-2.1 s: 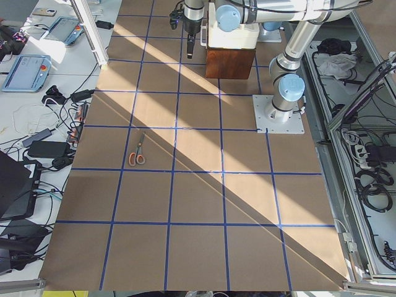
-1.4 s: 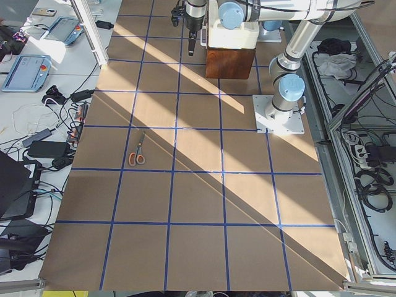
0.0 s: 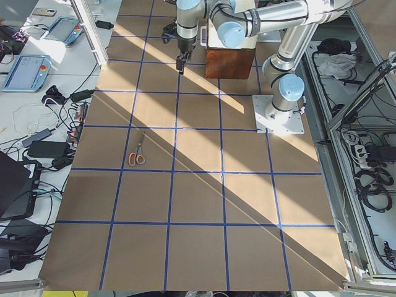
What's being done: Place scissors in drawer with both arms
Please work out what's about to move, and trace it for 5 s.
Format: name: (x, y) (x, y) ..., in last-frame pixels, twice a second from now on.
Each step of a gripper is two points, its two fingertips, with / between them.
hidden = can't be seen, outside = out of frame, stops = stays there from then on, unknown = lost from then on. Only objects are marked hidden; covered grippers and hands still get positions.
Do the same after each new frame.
wooden drawer with white handle: (221, 41) (221, 41) (221, 41) (221, 41) (220, 41) (217, 40) (214, 39) (208, 39) (201, 40) (196, 40) (192, 41)
robot's left gripper: (178, 84)/(187, 71) (167, 102)/(182, 93) (157, 119)/(175, 113) (149, 129)/(168, 126) (143, 139)/(162, 138) (137, 145)/(156, 144) (135, 147)/(152, 147) (135, 149)/(152, 149) stops
robot's right gripper: (193, 30)/(181, 27) (191, 31)/(178, 33) (199, 35)/(186, 39) (203, 37)/(191, 43) (203, 37)/(192, 43) (202, 40)/(193, 44) (198, 39)/(190, 42) (190, 39)/(182, 42) (183, 41)/(175, 43) (178, 43)/(169, 46) (173, 43)/(165, 45)

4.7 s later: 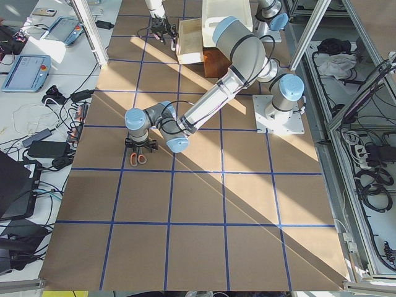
orange-handled scissors: (139, 152) (139, 152) (139, 147) (140, 141) (140, 135) (143, 114) (147, 90) (152, 69) (162, 55) (173, 42) (178, 41)
robot's left gripper: (136, 150)/(152, 151) (136, 150)/(151, 151) (139, 150)/(147, 151) (141, 147)/(143, 147) (141, 135)/(142, 135) (143, 114)/(145, 115) (146, 92)/(148, 92) (151, 69)/(152, 69) (161, 50)/(162, 50) (174, 41)/(175, 41) (181, 41)/(182, 41)
robot's right gripper: (175, 44)/(167, 45) (172, 45)/(164, 46) (170, 46)/(162, 47) (172, 43)/(160, 45) (171, 34)/(157, 34) (184, 18)/(170, 17) (202, 7)/(189, 3) outside outside outside outside

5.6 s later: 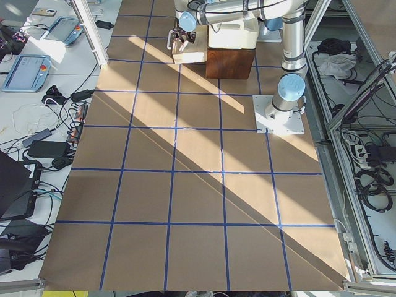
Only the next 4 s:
robot's left gripper: (185, 45)/(186, 46) (184, 44)/(187, 45) (180, 37)/(193, 38) (180, 31)/(193, 29) (176, 34)/(186, 26) (177, 43)/(181, 31) (181, 51)/(182, 39) (184, 50)/(185, 37) (185, 49)/(185, 37)

